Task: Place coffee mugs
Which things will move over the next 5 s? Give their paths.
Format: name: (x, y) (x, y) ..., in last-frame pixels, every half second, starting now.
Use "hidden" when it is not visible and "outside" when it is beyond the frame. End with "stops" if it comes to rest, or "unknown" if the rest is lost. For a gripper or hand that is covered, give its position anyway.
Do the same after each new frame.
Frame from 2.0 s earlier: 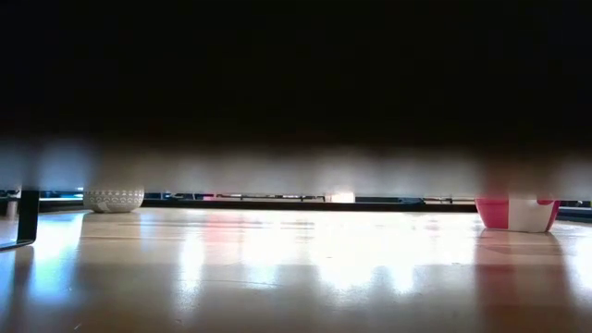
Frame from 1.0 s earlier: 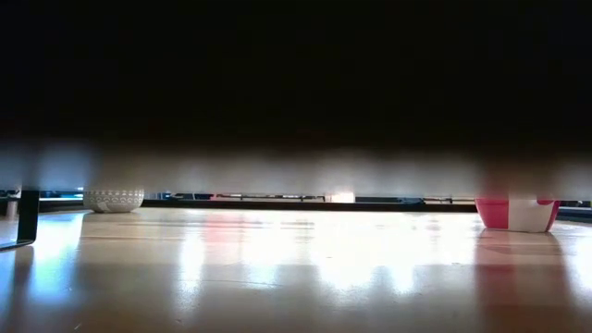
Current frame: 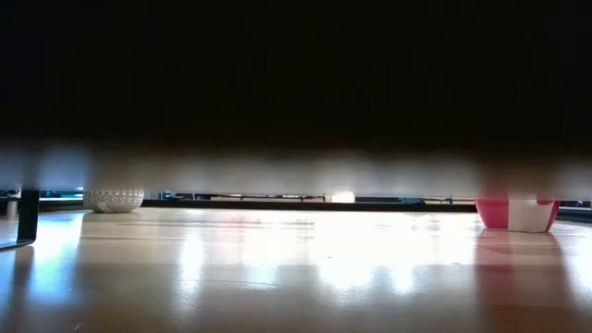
pink mug with white tape: (519, 198) (519, 198) (519, 198) (519, 198) (519, 198) (519, 198) (519, 198) (519, 198) (518, 198) (516, 198) (493, 197)

